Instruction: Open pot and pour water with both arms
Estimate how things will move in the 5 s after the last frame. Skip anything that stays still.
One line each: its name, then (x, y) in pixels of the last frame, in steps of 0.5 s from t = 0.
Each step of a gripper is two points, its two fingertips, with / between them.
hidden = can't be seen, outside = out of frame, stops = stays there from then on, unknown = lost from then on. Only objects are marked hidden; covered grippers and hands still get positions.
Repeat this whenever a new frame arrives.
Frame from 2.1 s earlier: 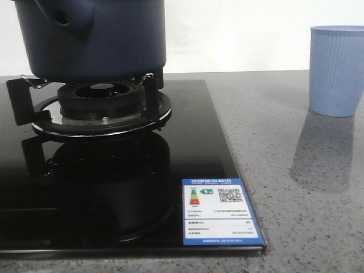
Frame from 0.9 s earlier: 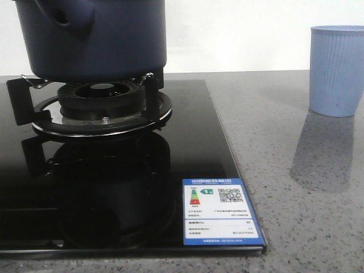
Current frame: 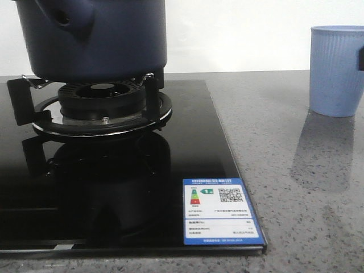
light blue ribbed cup: (337, 71) (337, 71) (337, 71) (337, 71) (337, 71) (341, 69) (340, 33) (326, 1) hidden hidden hidden
right gripper: (359, 60)/(363, 60) (323, 77)/(363, 77) (328, 85)/(363, 85) (319, 91)/(363, 91) (305, 96)/(363, 96) (311, 96)/(362, 96) (309, 64)/(361, 62) (296, 20)/(354, 13) outside outside outside

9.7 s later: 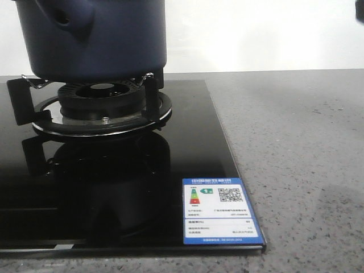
light blue ribbed cup: hidden (361, 60) (357, 71) stops
right gripper: (357, 11)/(363, 13) (333, 91)/(363, 92) (330, 101)/(363, 101) (327, 97)/(363, 98) (362, 94)/(363, 96) outside outside outside outside outside outside

